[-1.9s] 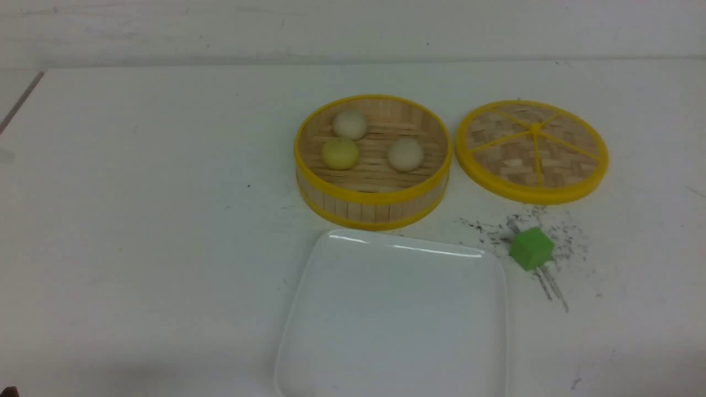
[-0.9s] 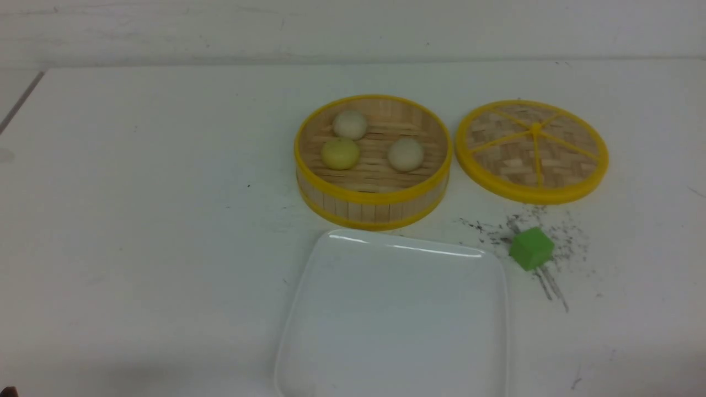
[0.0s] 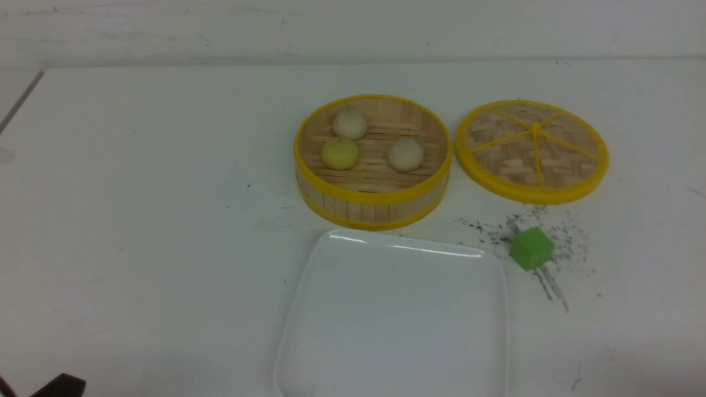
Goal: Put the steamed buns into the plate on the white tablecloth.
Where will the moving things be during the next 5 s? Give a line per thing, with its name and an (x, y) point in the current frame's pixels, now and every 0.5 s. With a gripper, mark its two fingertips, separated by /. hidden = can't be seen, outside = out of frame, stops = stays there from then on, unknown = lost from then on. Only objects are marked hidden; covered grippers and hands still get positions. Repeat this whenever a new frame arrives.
white steamed bun: (405, 154) (405, 154) (405, 154) (405, 154) (406, 154) (407, 140) (417, 150) (444, 226) (471, 302) stops
robot's left gripper: outside/(63, 386) (57, 394)/(60, 376) (35, 379)/(35, 379) (75, 362)/(76, 362) (74, 365)/(79, 363) (73, 366)/(80, 363) (71, 370)/(80, 367) (71, 347)/(82, 343) (76, 300)/(89, 296) (123, 226)/(150, 217) (273, 142)/(305, 137)
robot's right gripper: outside outside outside (435, 199)/(437, 199) (409, 139)/(432, 132) (399, 162)/(419, 155) (411, 53)/(414, 53) (471, 263)/(475, 262) (450, 309)/(491, 301) (542, 252)/(569, 238) (685, 358)/(685, 358)

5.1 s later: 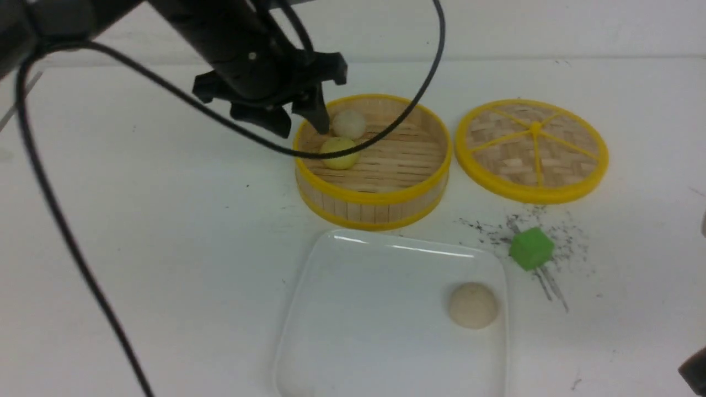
yellow steamed bun: (341, 153) (341, 153) (343, 154) (337, 82) (344, 126) (379, 298) (377, 308) stops
robot's left gripper: (290, 131)/(325, 128) (322, 136)/(354, 134) (335, 158)/(341, 158) (332, 34)/(334, 33) (341, 165)/(345, 165) (381, 293)/(393, 297) (383, 230)/(423, 238) (334, 91)/(370, 87) (334, 127)/(364, 127) (329, 123)/(360, 125) (311, 119)/(341, 119)
robot's right gripper: (692, 373)/(692, 373) outside/(690, 396) outside/(689, 396) (681, 389)/(684, 387) outside/(686, 396) (670, 388)/(674, 385) (660, 383)/(667, 379) (649, 365)/(656, 361) (636, 342)/(644, 337) (630, 334)/(641, 328) (626, 335)/(637, 329)

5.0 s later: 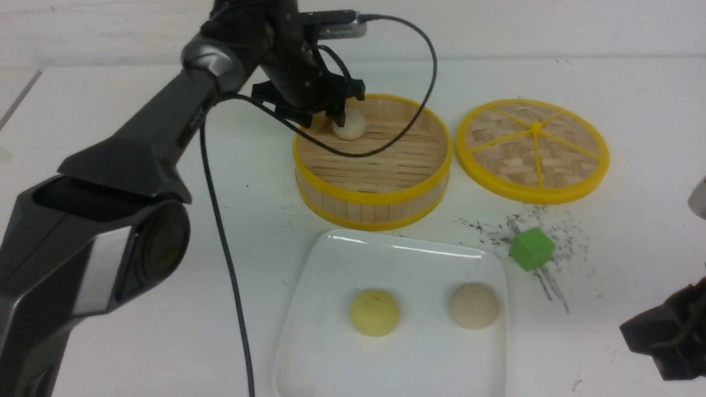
white steamed bun: (350, 125) (350, 125) (346, 125) (343, 122) (369, 176) (395, 230) (420, 285) (416, 289) stops
robot's left gripper: (311, 119)/(341, 119) (334, 98)/(359, 85) (334, 131)/(358, 119) (343, 123)/(344, 122) outside (364, 222)/(366, 222) (412, 280)/(423, 282) (406, 244)/(449, 251) (406, 211)/(428, 215) (409, 212)/(409, 212) (401, 206)/(401, 206)
robot's right gripper: (626, 335)/(637, 329) (616, 325)/(628, 318) (613, 321)/(627, 315) (612, 322)/(626, 315) (613, 326)/(628, 319) outside outside outside outside outside outside

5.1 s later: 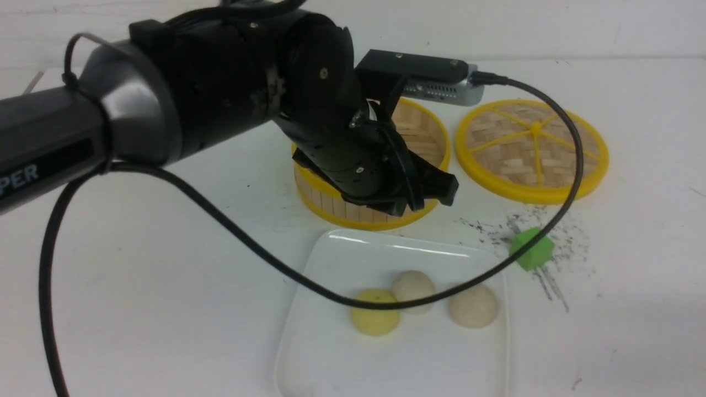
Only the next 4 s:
robot's left gripper: (400, 205)/(402, 205) (368, 188)/(369, 188) (130, 114)/(133, 115) (135, 250)/(137, 250) (171, 321)/(175, 322) (128, 324)/(133, 325) (9, 371)/(17, 369) outside outside

